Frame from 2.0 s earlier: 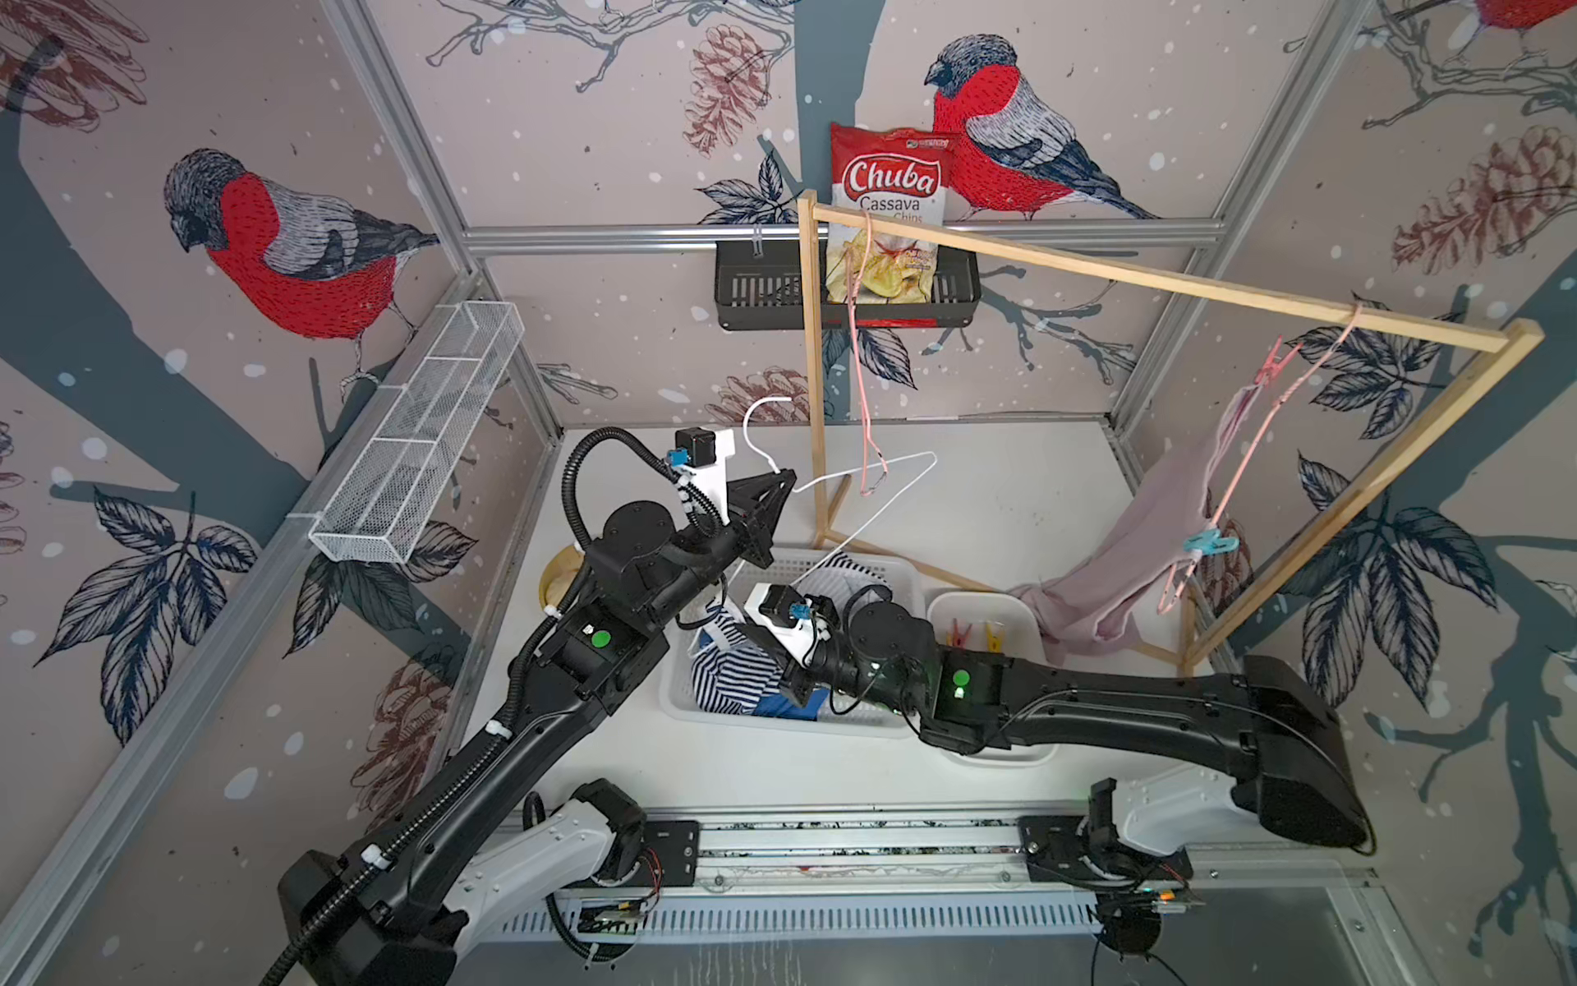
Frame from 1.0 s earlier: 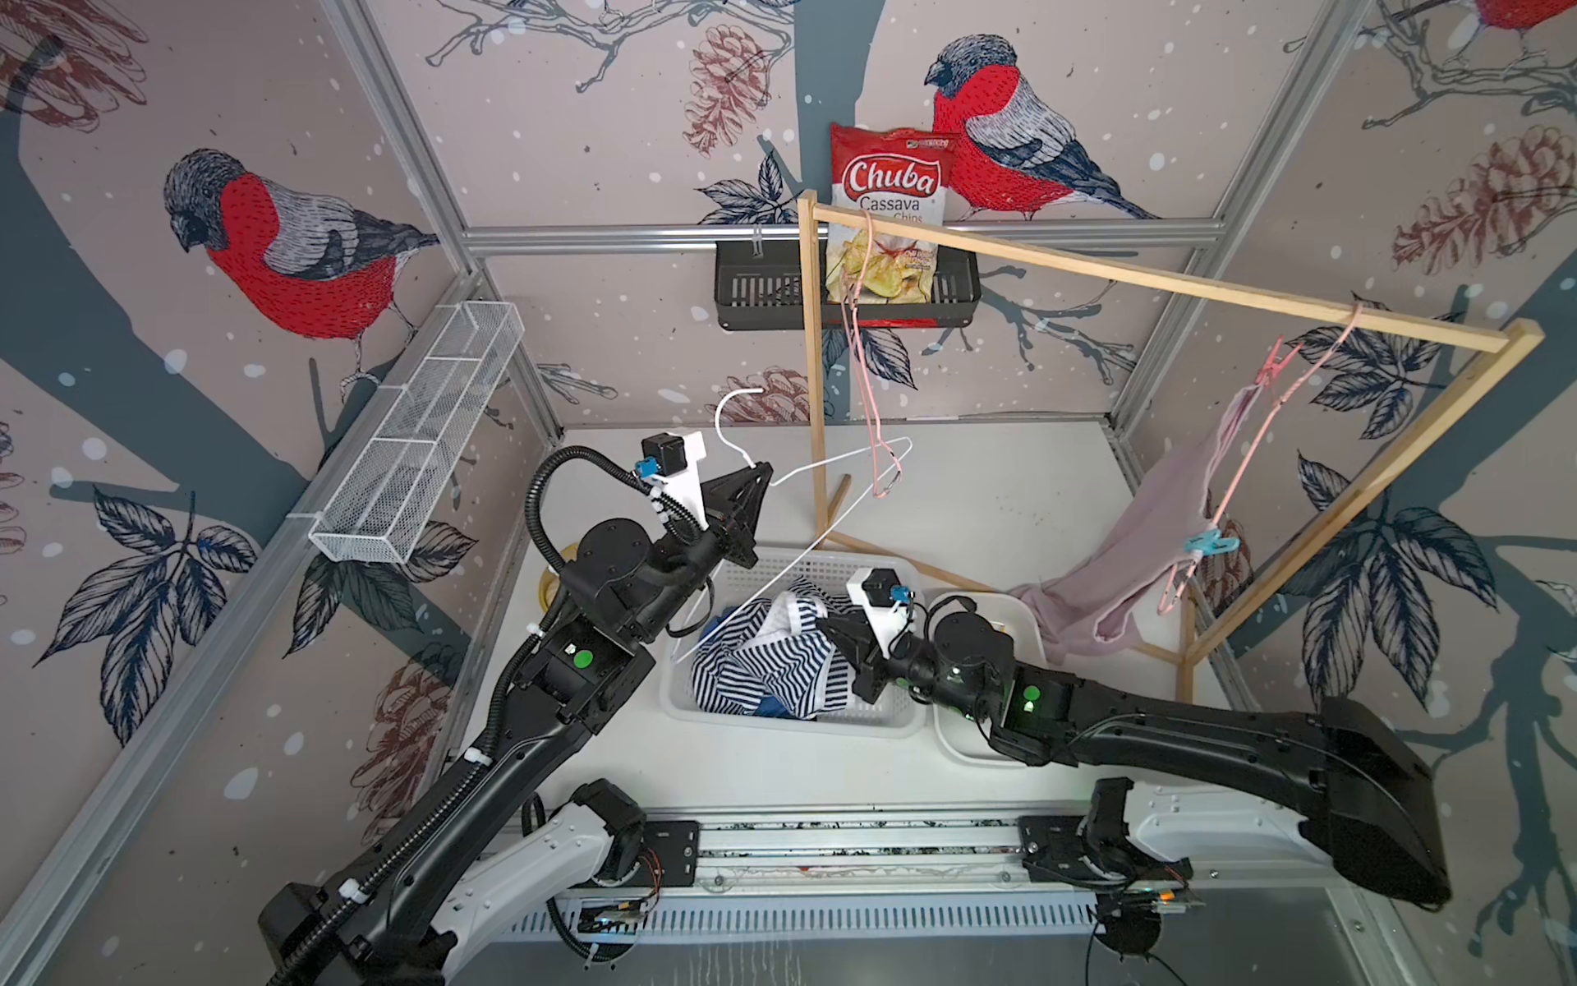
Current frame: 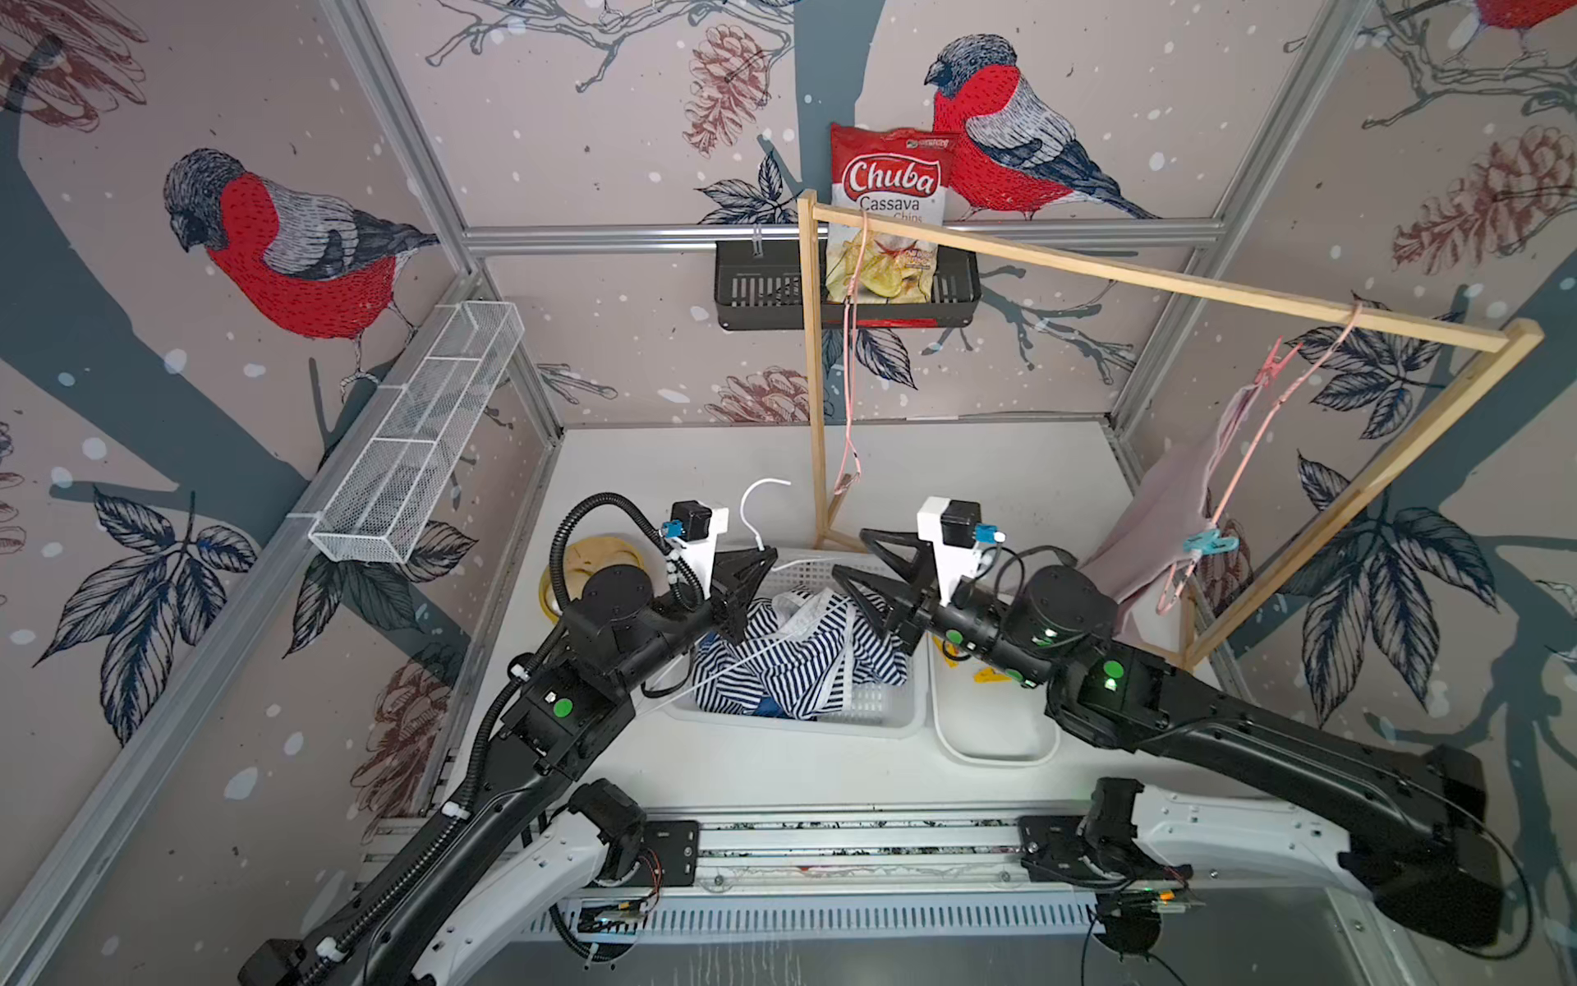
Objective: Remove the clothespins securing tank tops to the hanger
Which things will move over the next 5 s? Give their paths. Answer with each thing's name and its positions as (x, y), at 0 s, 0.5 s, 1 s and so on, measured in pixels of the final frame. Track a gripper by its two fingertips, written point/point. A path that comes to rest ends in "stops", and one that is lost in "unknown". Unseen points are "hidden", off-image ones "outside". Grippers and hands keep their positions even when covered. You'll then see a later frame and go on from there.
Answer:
white wire hanger: (766, 579) (779, 572) (817, 568) (874, 580) (915, 579) (936, 562) (942, 520) (947, 478) (949, 403) (943, 344) (927, 341)
robot's left gripper: (771, 551)/(773, 552) (778, 527)/(781, 528) (808, 520)/(810, 522) (819, 512)/(859, 571) (820, 570)/(843, 630) (807, 596)/(828, 634) (811, 621)/(812, 623) (807, 576)/(808, 578) (823, 494)/(825, 495) (861, 453)/(864, 454) (847, 457)/(850, 458)
robot's right gripper: (835, 570)/(860, 536) (761, 511)/(791, 485) (779, 502)/(787, 494) (876, 503)/(878, 500) (916, 514)/(917, 510) (929, 499)/(930, 495) (931, 517)/(943, 475) (979, 504)/(1024, 447) (1034, 492)/(1096, 455) (1018, 510)/(1073, 474) (1012, 521)/(1063, 482)

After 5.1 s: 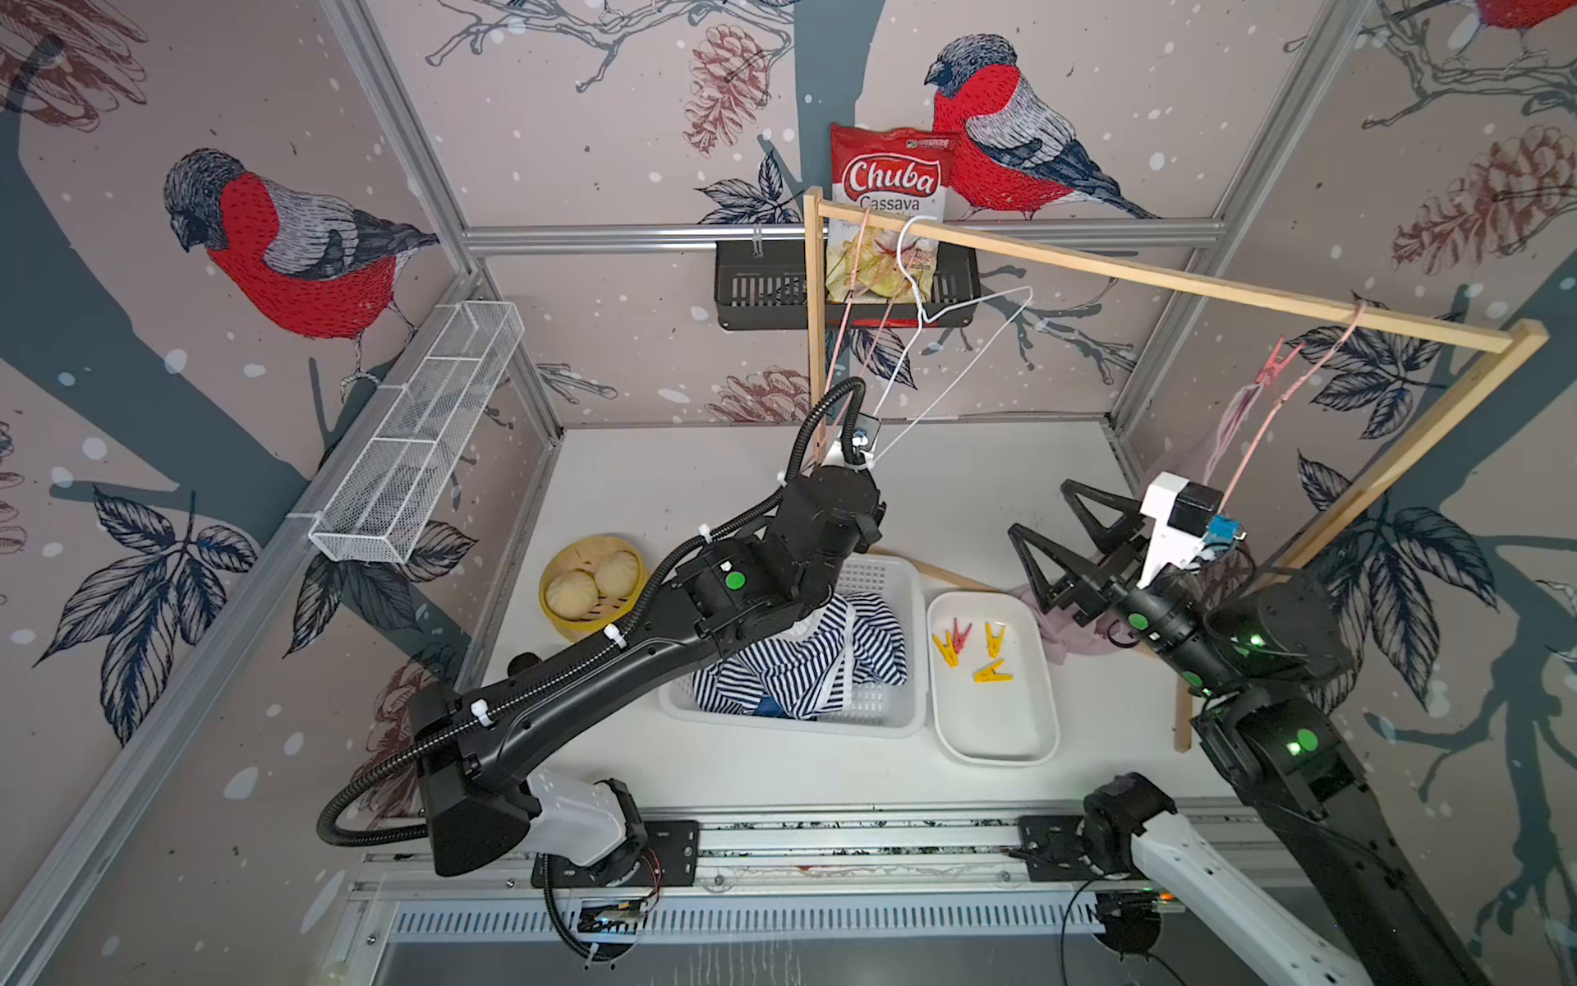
white wire hanger: (924, 340) (909, 346) (896, 349) stops
pink wire hanger: (1257, 451) (1257, 451) (1255, 451) (1252, 451) (1251, 448) (1250, 441) (1249, 434) (1300, 433) (1257, 399) (1159, 392) (1026, 411)
pink tank top: (1141, 552) (1141, 552) (1140, 552) (1139, 550) (1141, 547) (1141, 547) (1141, 547) (1177, 541) (1158, 528) (1094, 531) (1001, 553)
red clothespin: (1276, 362) (1278, 364) (1278, 365) (1275, 365) (1278, 365) (1284, 365) (1289, 365) (1406, 406) (1360, 369) (1250, 357) (1096, 375)
light blue clothespin: hidden hidden (1206, 542) (1201, 540) (1197, 538) (1190, 534) (1183, 530) (1171, 502) (1130, 480) (1043, 477) (940, 481)
robot's left gripper: (840, 461)/(854, 466) (762, 480)/(844, 504) (854, 508)/(932, 571) (1016, 530)/(1080, 620) (1147, 518)/(1208, 613) (1191, 517)/(1252, 609) (1158, 513)/(1200, 558) (1168, 527)/(1171, 530) (1124, 479)/(1127, 481) (1043, 486)/(1046, 489) (923, 489)/(926, 492)
robot's right gripper: (1012, 526)/(1061, 485) (1084, 529)/(1131, 475) (1212, 477)/(1280, 456) (1278, 462)/(1355, 494) (1217, 476)/(1293, 510) (1225, 506)/(1288, 532) (1253, 486)/(1324, 513) (1254, 475)/(1325, 495) (1219, 448)/(1299, 455) (1133, 395)/(1238, 383) (918, 345)/(1023, 316)

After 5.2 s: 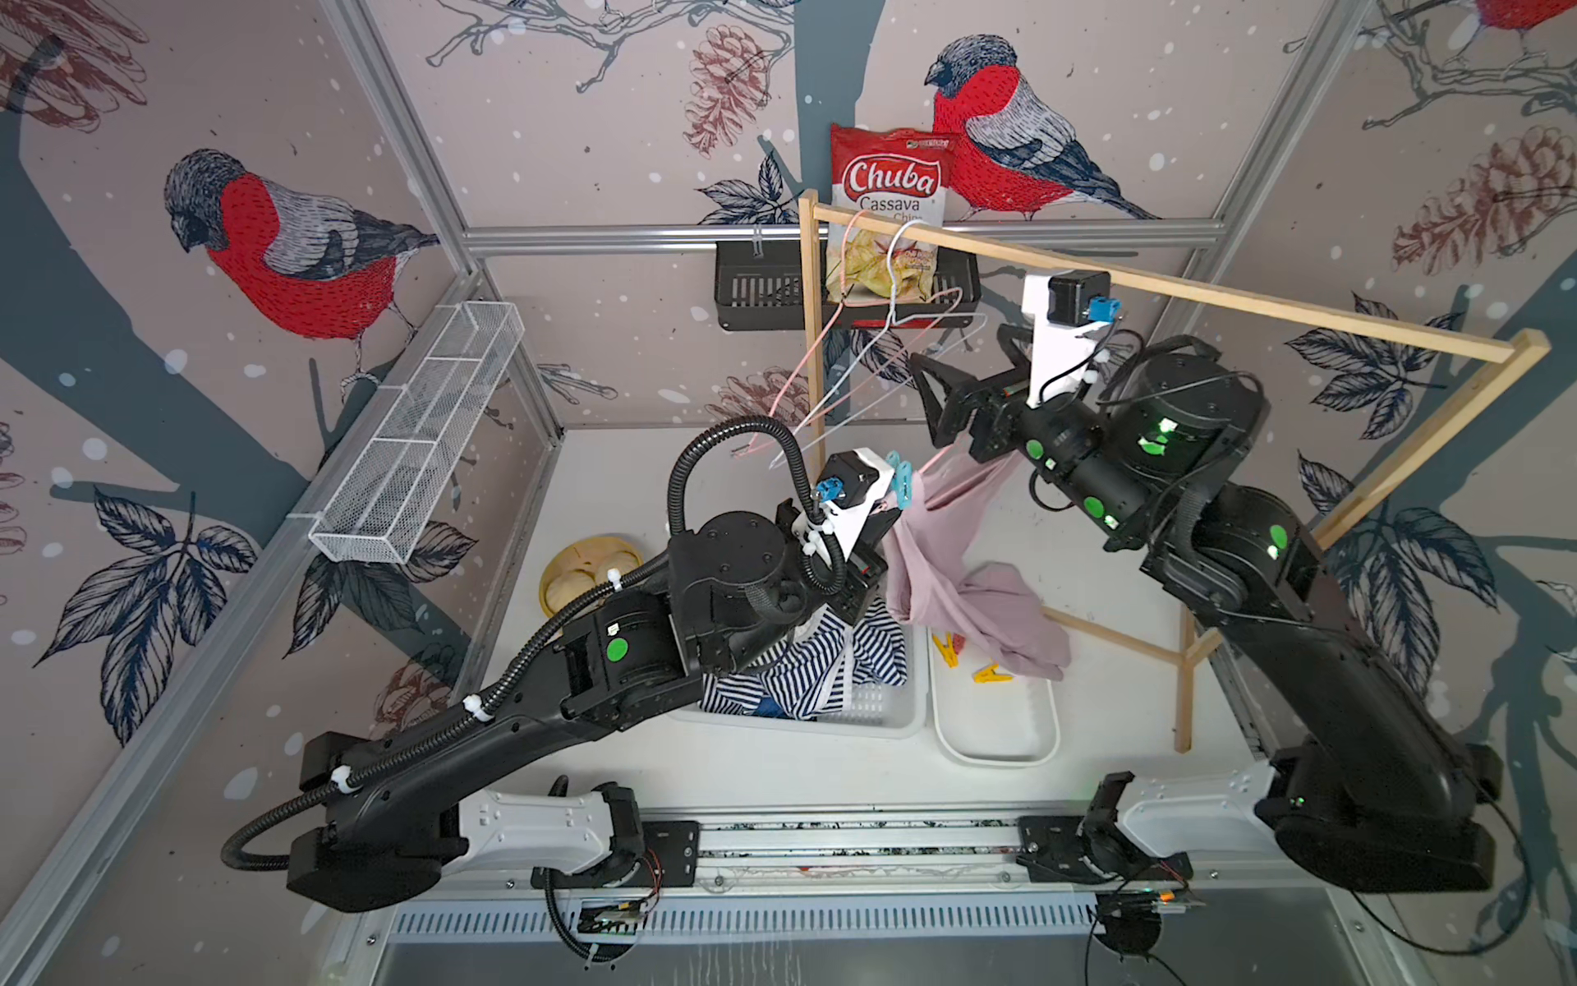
pink wire hanger: (973, 419) (898, 414) (833, 358) (681, 296) (750, 400) (837, 483) (854, 481) (876, 492) (894, 518) (889, 526) (884, 534)
pink tank top: (963, 562) (918, 551) (866, 516) (757, 496) (757, 556) (803, 598) (816, 598) (815, 605) (818, 619) stops
red clothespin: (1035, 382) (968, 384) (946, 299) (810, 213) (851, 337) (919, 441) (936, 455) (965, 483) (985, 517) (979, 527) (973, 538)
light blue clothespin: (899, 483) (818, 486) (718, 462) (553, 446) (628, 511) (734, 559) (763, 543) (773, 539) (781, 552) (776, 556) (771, 560)
robot's left gripper: (893, 504)/(895, 507) (829, 514)/(832, 516) (742, 491)/(745, 493) (575, 469)/(577, 471) (661, 530)/(664, 532) (760, 587)/(762, 589) (780, 555)/(782, 557) (783, 579)/(784, 582) (787, 573)/(788, 575) (775, 578)/(776, 580) (771, 585)/(772, 588)
robot's right gripper: (917, 357)/(1001, 330) (1001, 366)/(1066, 341) (1013, 385)/(1076, 367) (943, 476)/(994, 461) (878, 518)/(927, 501) (1013, 464)/(1059, 467) (1014, 457)/(1051, 458) (995, 459)/(1020, 443) (995, 481)/(1016, 458) stops

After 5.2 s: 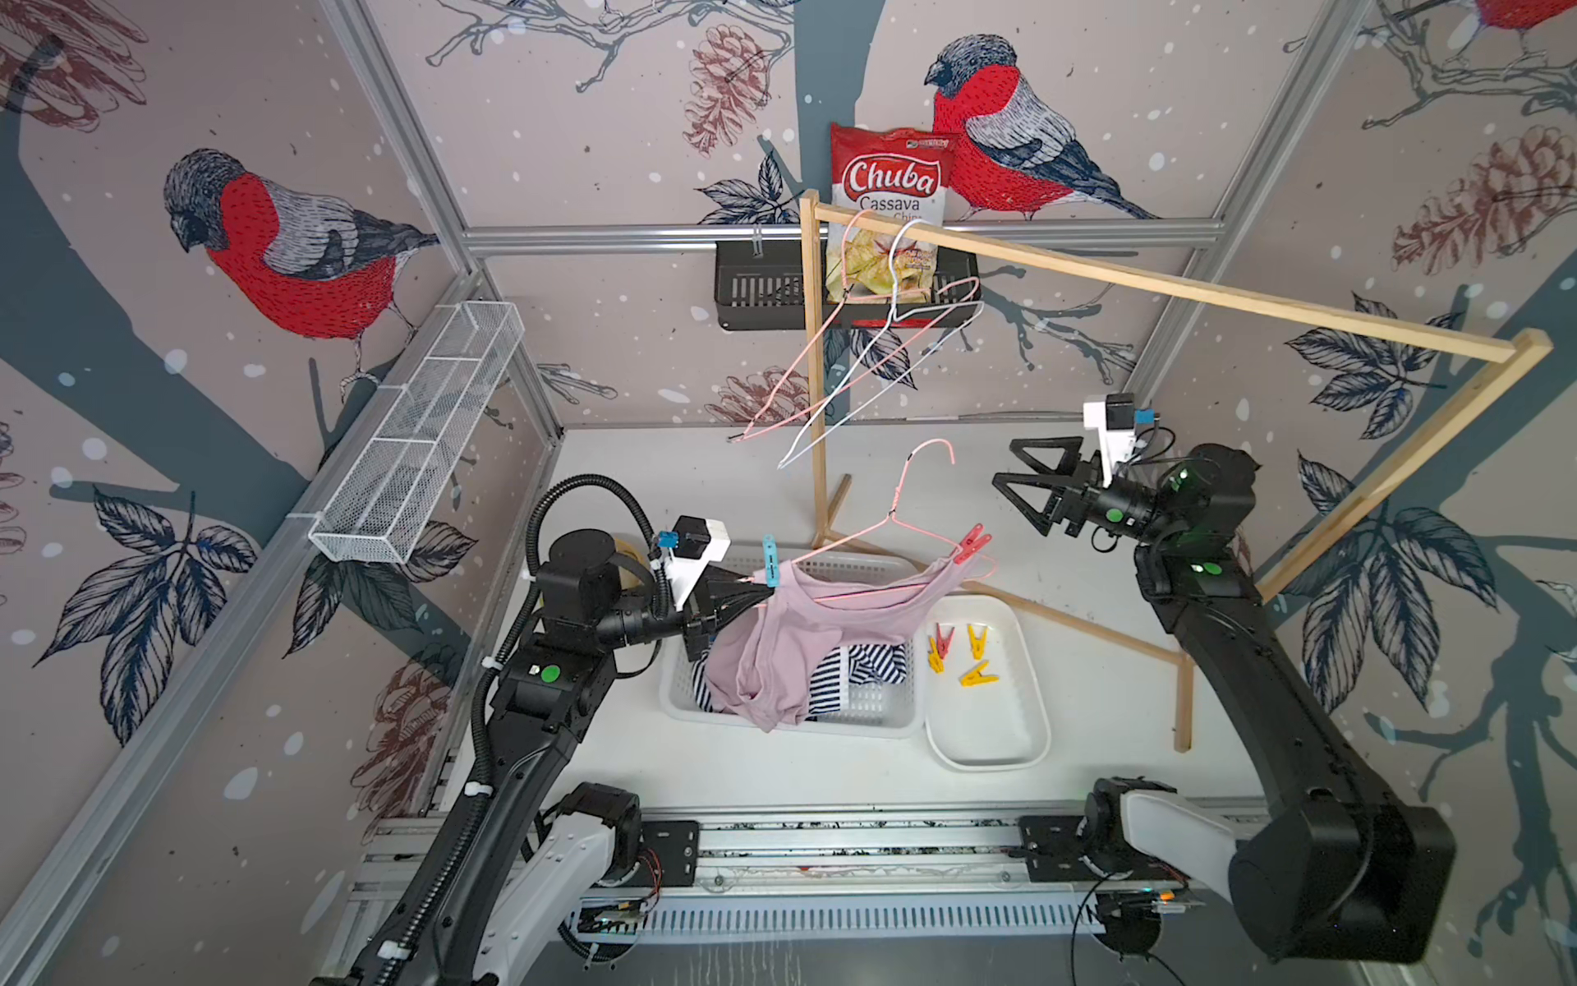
pink wire hanger: (882, 537) (882, 544) (876, 532) (874, 514) (878, 507) (883, 509) (885, 511) (886, 520) (882, 523) (862, 505) (857, 502)
red clothespin: (971, 542) (971, 553) (962, 536) (961, 513) (970, 508) (977, 514) (980, 512) (986, 510) (992, 508) (995, 494) (978, 410)
light blue clothespin: (769, 562) (771, 567) (764, 565) (758, 551) (758, 541) (762, 541) (764, 542) (765, 548) (762, 552) (744, 551) (742, 545)
robot's left gripper: (770, 584)/(771, 587) (771, 595)/(771, 598) (766, 589)/(767, 591) (757, 569)/(759, 572) (762, 567)/(763, 570) (763, 567)/(764, 570) (764, 566)/(765, 568) (765, 568)/(766, 570) (765, 578)/(765, 581) (746, 570)/(748, 572) (743, 568)/(744, 571)
robot's right gripper: (995, 478)/(1010, 446) (972, 498)/(982, 457) (968, 496)/(974, 458) (972, 519)/(971, 483) (971, 518)/(962, 482) (979, 516)/(969, 491) (974, 520)/(968, 507) (976, 518)/(972, 509) (992, 506)/(989, 496) (998, 499)/(994, 489) (1015, 401)/(1012, 392)

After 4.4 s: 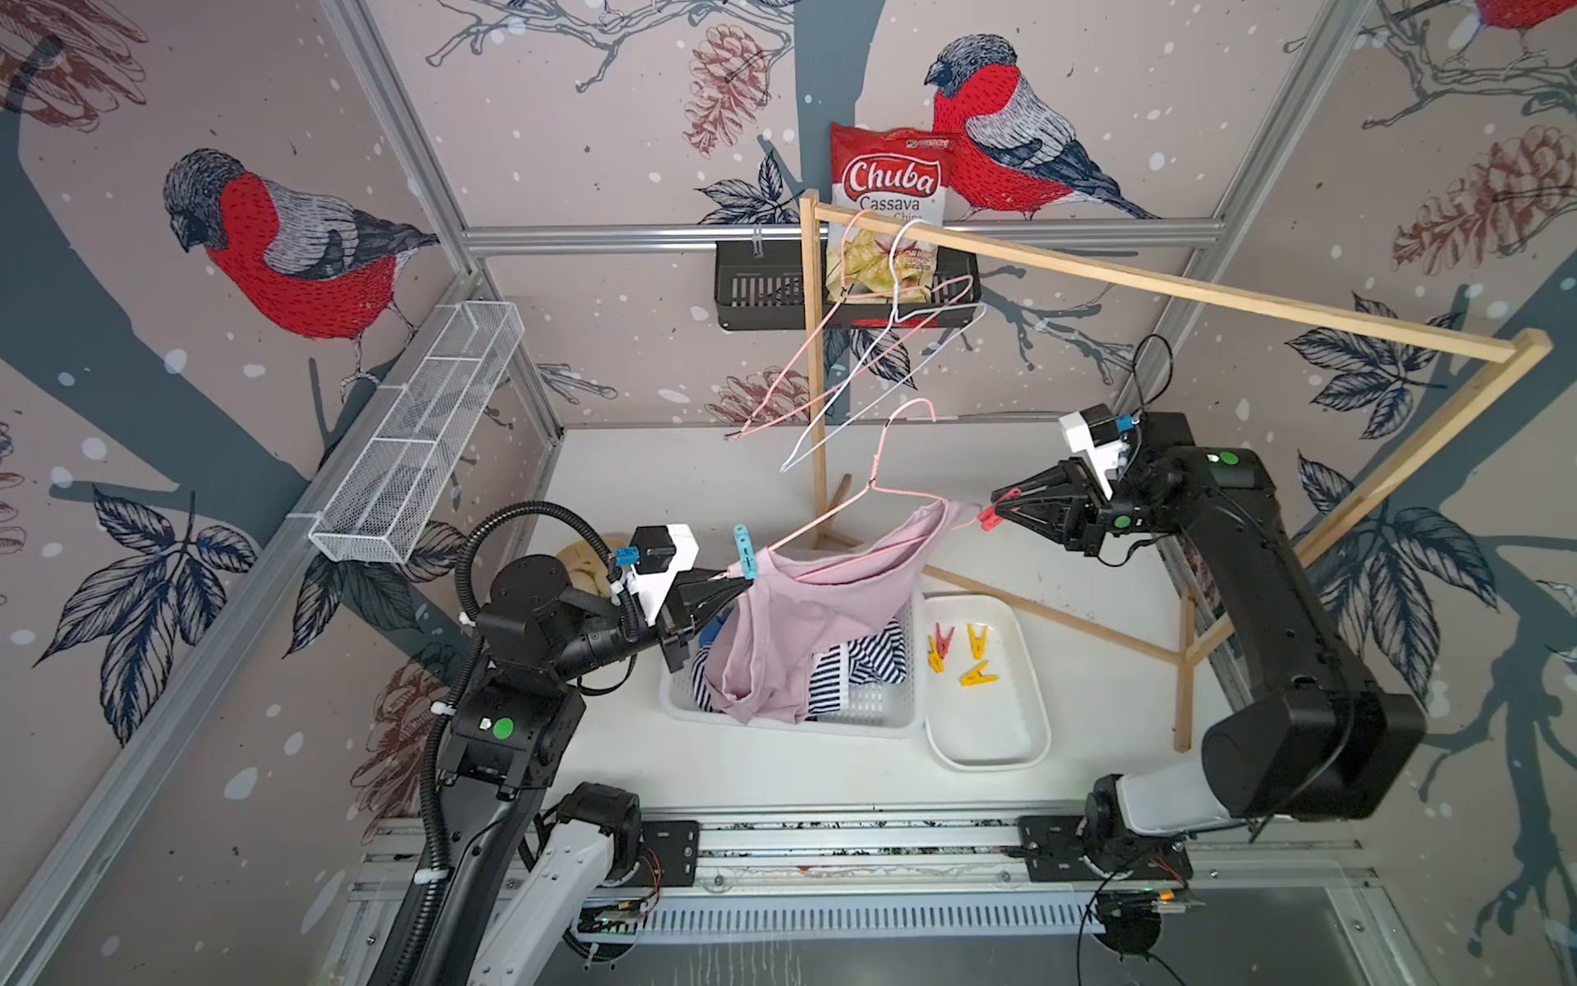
white wire hanger: (885, 348) (878, 340) (867, 346) (854, 361) (856, 360) (866, 361) (875, 362) (867, 359) stops
red clothespin: (998, 510) (981, 427) (977, 378) (996, 400) (1010, 457) (1005, 520) (999, 584) (981, 622) (964, 639) stops
robot's left gripper: (749, 573)/(750, 576) (741, 570)/(743, 572) (742, 567)/(744, 569) (748, 569)/(749, 571) (746, 577)/(747, 580) (744, 591)/(745, 594) (740, 592)/(742, 595) (737, 592)/(738, 595) (740, 589)/(741, 591) (754, 584)/(755, 587) (780, 559)/(781, 561)
robot's right gripper: (996, 508)/(993, 499) (1009, 433)/(1006, 423) (968, 351)/(973, 345) (1004, 393)/(1012, 392) (1016, 450)/(1025, 451) (1013, 519)/(1023, 520) (1003, 578)/(1013, 579) (980, 617)/(989, 618) (968, 612)/(999, 618) (980, 536)/(1010, 520) (894, 488)/(924, 456)

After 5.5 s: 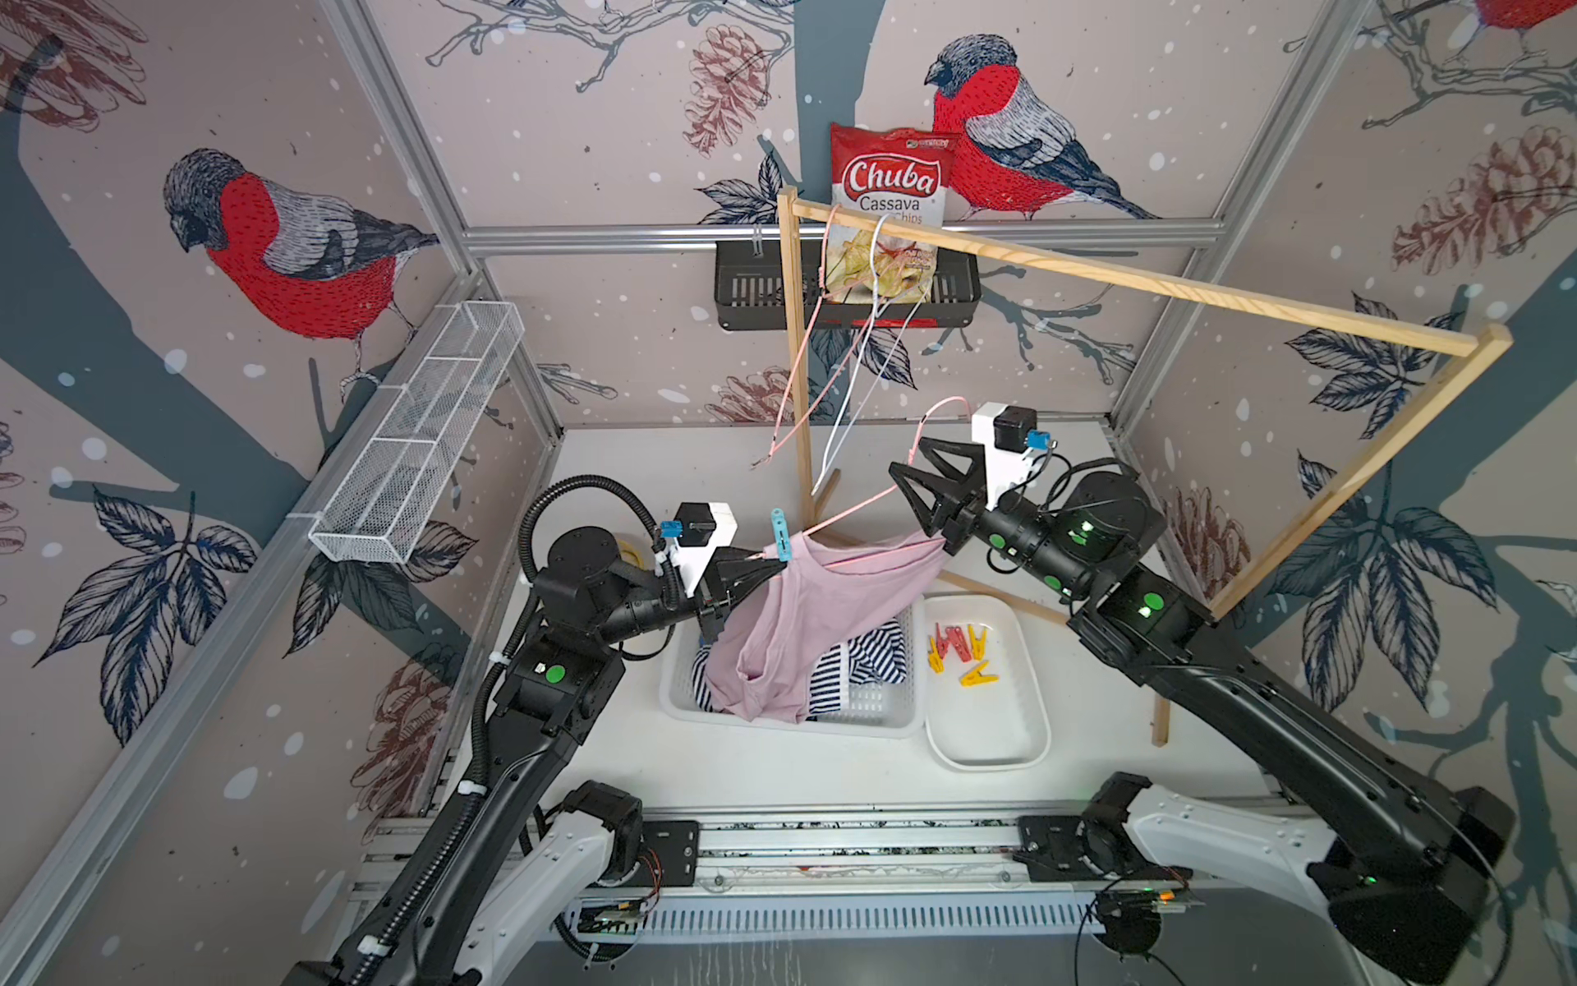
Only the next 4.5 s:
pink wire hanger: (887, 503) (896, 507) (900, 511) (897, 513) (893, 515) (867, 533) (836, 556) (781, 599) (794, 598) (808, 597)
pink tank top: (811, 619) (814, 622) (815, 624) (813, 626) (811, 628) (807, 634) (803, 641) (788, 656) (797, 651) (805, 645)
light blue clothespin: (781, 535) (798, 538) (807, 541) (804, 544) (801, 547) (765, 537) (720, 525) (700, 528) (727, 548) (755, 569)
robot's left gripper: (783, 557)/(784, 560) (780, 559)/(782, 562) (774, 521)/(800, 595) (786, 521)/(805, 577) (794, 522)/(810, 557) (801, 535)/(803, 540) (744, 513)/(747, 517) (694, 508)/(698, 511) (727, 535)/(731, 537) (752, 560)/(755, 563)
robot's right gripper: (892, 467)/(919, 443) (891, 456)/(895, 453) (920, 469)/(923, 465) (901, 471)/(904, 467) (902, 469)/(905, 465) (902, 469)/(905, 465) (863, 486)/(866, 482) (781, 534)/(785, 530) (816, 544)/(820, 542) (797, 564)/(820, 551)

